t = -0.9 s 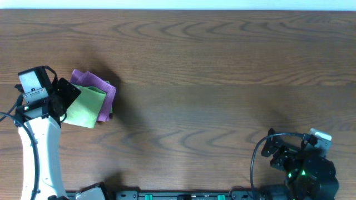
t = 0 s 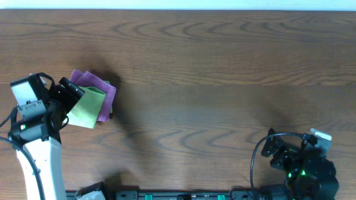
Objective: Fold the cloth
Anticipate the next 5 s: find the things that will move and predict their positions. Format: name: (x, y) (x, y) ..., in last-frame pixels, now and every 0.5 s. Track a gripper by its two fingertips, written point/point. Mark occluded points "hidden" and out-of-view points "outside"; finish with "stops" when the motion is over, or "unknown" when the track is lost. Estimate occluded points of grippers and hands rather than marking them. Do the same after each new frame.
left gripper: (32, 81)/(76, 86) (30, 92)/(93, 90) (32, 109)/(108, 103) (45, 118)/(112, 116) (61, 132)/(107, 129) (72, 142)/(107, 140) (76, 146)/(109, 144) stops
right gripper: (271, 129)/(305, 138) (271, 129)/(305, 138) (271, 129)/(305, 138) (271, 129)/(305, 138) (271, 129)/(305, 138) (271, 129)/(305, 138) (271, 129)/(305, 138) (271, 129)/(305, 138) (271, 129)/(305, 138) (264, 131)/(297, 137) (254, 133)/(286, 136)

